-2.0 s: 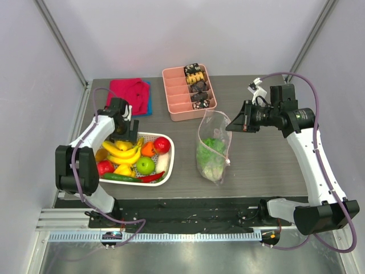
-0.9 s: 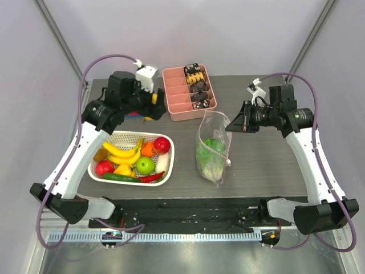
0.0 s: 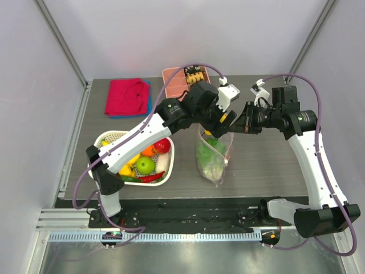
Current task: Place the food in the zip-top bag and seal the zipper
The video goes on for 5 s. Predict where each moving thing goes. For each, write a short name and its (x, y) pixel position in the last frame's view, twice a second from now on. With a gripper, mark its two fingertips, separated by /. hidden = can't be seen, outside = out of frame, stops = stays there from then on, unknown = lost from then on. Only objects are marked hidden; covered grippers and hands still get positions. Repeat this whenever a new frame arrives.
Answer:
yellow pear: (216, 126) (216, 134) (216, 134) (215, 134) (215, 134) (215, 134) (215, 134) (216, 134) (218, 137) stops
red apple: (161, 145) (161, 145) (161, 145) (161, 145) (162, 144) (171, 124) (197, 109) (210, 136) (214, 152) (212, 157) (212, 157)
green lettuce: (212, 159) (212, 160) (213, 161) (213, 161) (213, 161) (213, 161) (213, 162) (215, 163) (219, 164) stops
robot's left gripper: (215, 118)/(228, 131) (206, 110)/(224, 124) (144, 120)/(160, 130) (154, 137)/(164, 149) (157, 140)/(166, 153) (164, 120)/(173, 130) (206, 106)/(216, 118) (209, 130)/(219, 140) (205, 146)/(214, 164) (157, 112)/(170, 127) (135, 155)/(144, 169)

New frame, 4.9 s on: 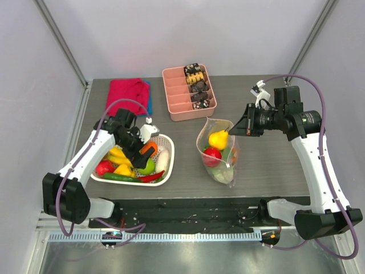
clear zip-top bag: (218, 151) (218, 151) (218, 151) (218, 151) (218, 151) (221, 151) (229, 152) (231, 152) (227, 152) stops
yellow pear: (218, 139) (218, 139) (218, 139) (218, 139) (218, 139) (222, 141) (230, 141) (232, 142) (228, 142) stops
red apple: (212, 157) (212, 157) (212, 157) (212, 157) (212, 157) (214, 157) (221, 157) (223, 158) (222, 159) stops
green apple: (145, 166) (147, 165) (151, 145) (170, 129) (215, 129) (223, 139) (225, 140) (222, 141) (216, 141) stops
green lettuce: (221, 165) (221, 165) (221, 165) (221, 165) (221, 165) (223, 165) (232, 166) stops
robot's left gripper: (135, 153)/(145, 167) (141, 156)/(147, 173) (142, 157)/(147, 170) (161, 108)/(171, 122) (213, 123)/(221, 136) (215, 137)/(224, 149) (219, 137)/(231, 153) (166, 112)/(179, 128) (142, 153)/(148, 167) (160, 163)/(157, 176) (166, 171)/(159, 180)
robot's right gripper: (230, 132)/(230, 132) (230, 132)/(230, 132) (230, 132)/(230, 132) (230, 132)/(230, 132) (230, 132)/(230, 132) (235, 132)/(235, 132) (242, 135)/(242, 135) (241, 134)/(241, 134) (234, 133)/(234, 133) stops

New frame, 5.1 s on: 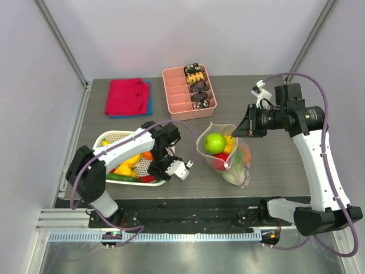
clear zip-top bag: (226, 154) (226, 154) (226, 154) (226, 153) (225, 153) (226, 155) (222, 154) (219, 154) (214, 159) (207, 155) (206, 151)
yellow pear: (227, 144) (227, 144) (227, 144) (227, 144) (226, 143) (223, 144) (222, 142) (221, 144) (213, 146) (197, 142) (194, 138)
red apple: (221, 161) (221, 161) (221, 161) (221, 161) (220, 160) (218, 160) (213, 160) (212, 162) (209, 166) (206, 164) (207, 155)
green apple: (215, 143) (215, 143) (215, 143) (215, 143) (215, 142) (215, 143) (212, 143) (210, 143) (201, 148) hidden (195, 150)
red chili pepper: (151, 178) (151, 176) (152, 165) (169, 135) (204, 114) (229, 142) (230, 158) (229, 163) (222, 166) (214, 162) (207, 146)
green lettuce: (233, 167) (233, 167) (233, 167) (233, 167) (233, 167) (231, 168) (225, 168) (224, 171) (217, 174) (211, 168) (207, 165)
robot's left gripper: (166, 171)/(159, 181) (163, 173)/(160, 177) (163, 161)/(162, 161) (170, 119)/(170, 119) (203, 100)/(203, 100) (226, 124)/(226, 124) (221, 138)/(235, 152) (197, 138)/(198, 162) (201, 156)/(196, 172) (201, 165)/(201, 165) (201, 147)/(201, 147)
robot's right gripper: (233, 135)/(233, 135) (233, 135)/(233, 135) (233, 135)/(234, 135) (233, 135)/(233, 135) (233, 132)/(233, 132) (232, 132)/(232, 132) (231, 132)/(231, 132) (229, 134)/(229, 134) (220, 139)/(220, 139) (203, 130)/(207, 128) (220, 131)/(228, 122)

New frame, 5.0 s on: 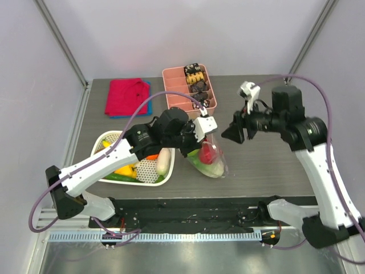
red apple: (208, 155) (218, 149) (221, 148) (221, 148) (221, 150) (222, 150) (223, 151) (222, 150) (221, 149) stops
green apple: (195, 150) (200, 148) (201, 148) (200, 149) (200, 150) (201, 152) (202, 153) (203, 151) (203, 148) stops
red chili pepper: (206, 145) (212, 140) (213, 140) hidden hidden hidden hidden hidden (204, 139) stops
green lettuce: (207, 164) (212, 162) (213, 161) (213, 161) (214, 160) (215, 160) (216, 160) (213, 161) (209, 162) (206, 162) (205, 162)
robot's left gripper: (202, 146)/(202, 146) (211, 144)/(211, 144) (214, 144)/(214, 144) (215, 144)/(215, 144) (217, 126)/(219, 140) (232, 139)/(230, 150) (227, 144)/(227, 145) (212, 139)/(212, 140) (194, 132)/(194, 133) (179, 126)/(179, 127) (174, 127)/(174, 128)
robot's right gripper: (222, 134)/(229, 125) (228, 150)/(234, 140) (226, 145)/(230, 138) (226, 138)/(226, 138) (226, 142)/(226, 142) (228, 143)/(228, 143) (228, 144)/(229, 144) (230, 142)/(230, 142) (236, 138)/(236, 138) (239, 139)/(239, 139) (240, 138)/(240, 138)

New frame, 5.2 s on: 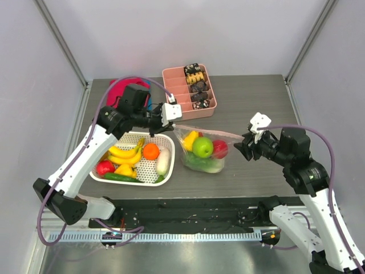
clear zip-top bag: (205, 147) (206, 148) (207, 148) (217, 145) (245, 128) (265, 97) (258, 88) (252, 101) (254, 103) stops
yellow pear: (191, 140) (192, 141) (191, 141) (201, 138) (230, 122) (253, 91) (248, 83) (240, 103) (239, 111) stops
red apple: (219, 149) (220, 150) (220, 150) (230, 149) (259, 136) (279, 103) (270, 89) (263, 99) (262, 104) stops
green apple: (202, 147) (205, 148) (205, 149) (215, 146) (245, 128) (268, 95) (259, 87) (252, 106) (251, 114) stops
red chili pepper: (202, 139) (203, 140) (203, 140) (213, 138) (230, 134) hidden hidden hidden hidden hidden hidden
green lettuce: (204, 162) (204, 162) (203, 162) (212, 161) (239, 147) (260, 115) (254, 99) (253, 101) (258, 94) stops
robot's left gripper: (174, 127)/(174, 129) (180, 126)/(180, 128) (181, 126)/(181, 127) (179, 118)/(184, 137) (175, 115)/(182, 135) (173, 116)/(181, 136) (168, 116)/(177, 135) (166, 118)/(175, 137) (162, 121)/(173, 138) (148, 118)/(163, 127) (129, 137)/(147, 142)
robot's right gripper: (234, 143)/(241, 135) (219, 138)/(228, 122) (208, 143)/(211, 131) (218, 132)/(218, 132) (260, 109)/(260, 109) (273, 62)/(273, 61) (260, 79)/(260, 79) (250, 127)/(250, 126) (250, 120)/(251, 120) (248, 132)/(260, 117) (244, 132)/(260, 126)

